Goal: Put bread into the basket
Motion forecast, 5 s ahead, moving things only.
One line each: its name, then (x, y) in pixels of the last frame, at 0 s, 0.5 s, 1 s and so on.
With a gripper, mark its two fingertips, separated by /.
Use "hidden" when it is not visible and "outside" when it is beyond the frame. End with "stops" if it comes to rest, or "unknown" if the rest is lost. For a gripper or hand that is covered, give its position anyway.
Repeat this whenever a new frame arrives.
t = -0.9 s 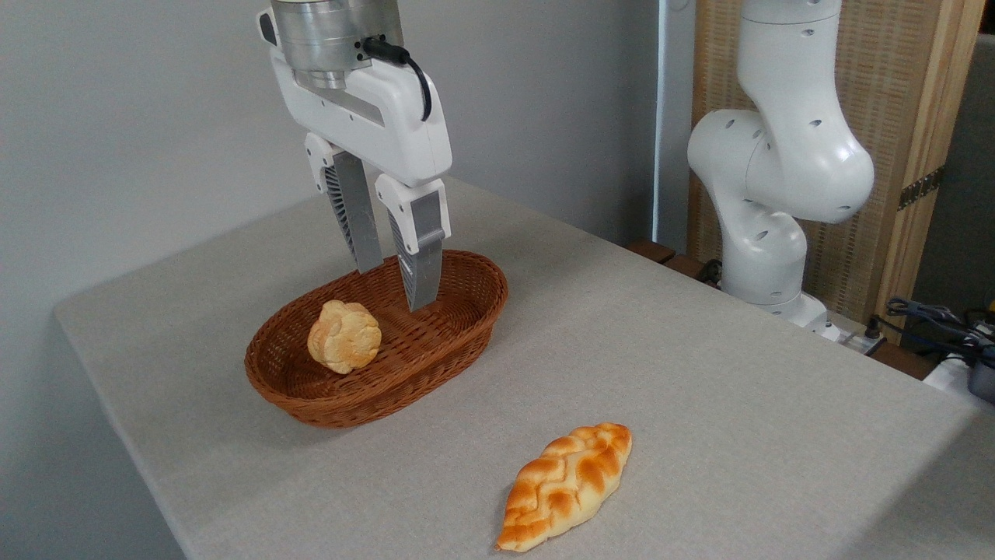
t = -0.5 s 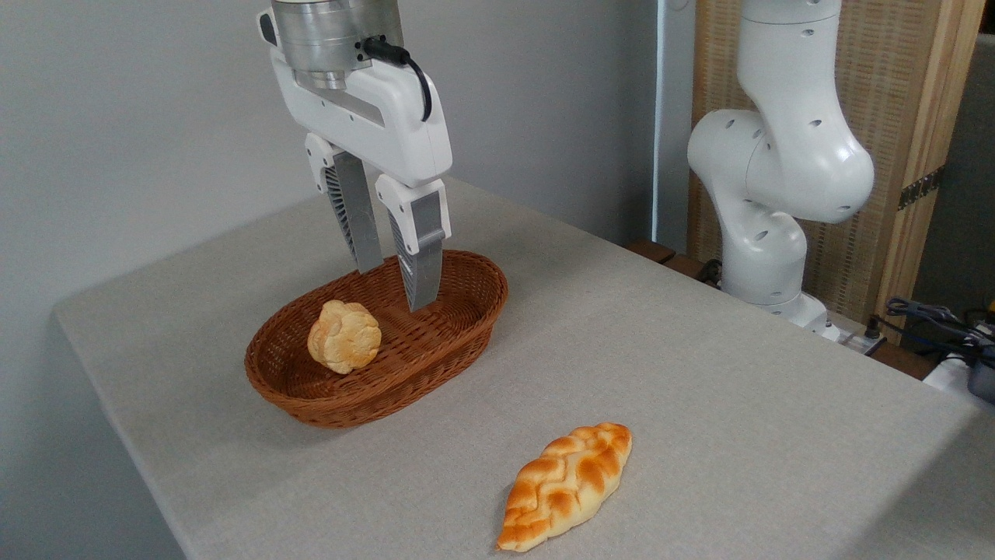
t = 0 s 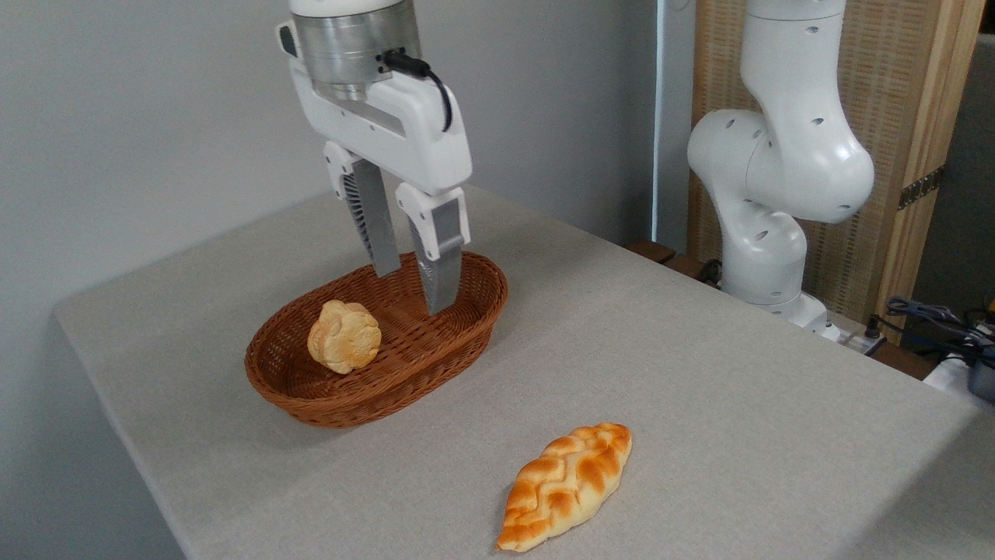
braided bread loaf: (566, 484) (566, 484) (566, 484) (566, 484) (564, 484) (562, 484) (561, 484) (560, 485) (523, 430) (462, 337) (422, 287)
robot gripper: (387, 274)/(437, 313) (470, 353)/(535, 394) (509, 394)/(573, 438) (549, 434)/(611, 482) (555, 440)/(615, 488) (561, 446)/(618, 493) (561, 452)/(615, 497) (553, 457)/(602, 497) (517, 406)/(557, 440) (461, 317)/(491, 344) (421, 260)/(446, 285)

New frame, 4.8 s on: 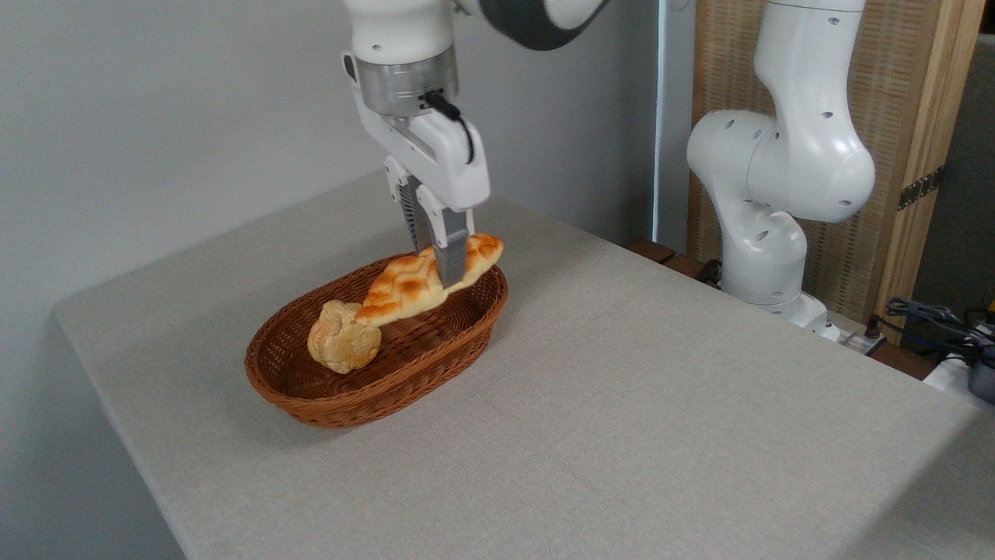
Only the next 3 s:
braided bread loaf: (426, 282) (417, 296) (407, 311) (412, 350) stops
robot gripper: (428, 264)/(451, 286) (411, 254)/(438, 284) (395, 243)/(426, 282) (390, 246)/(424, 286) (378, 248)/(415, 287) (365, 249)/(405, 289) (358, 250)/(400, 289)

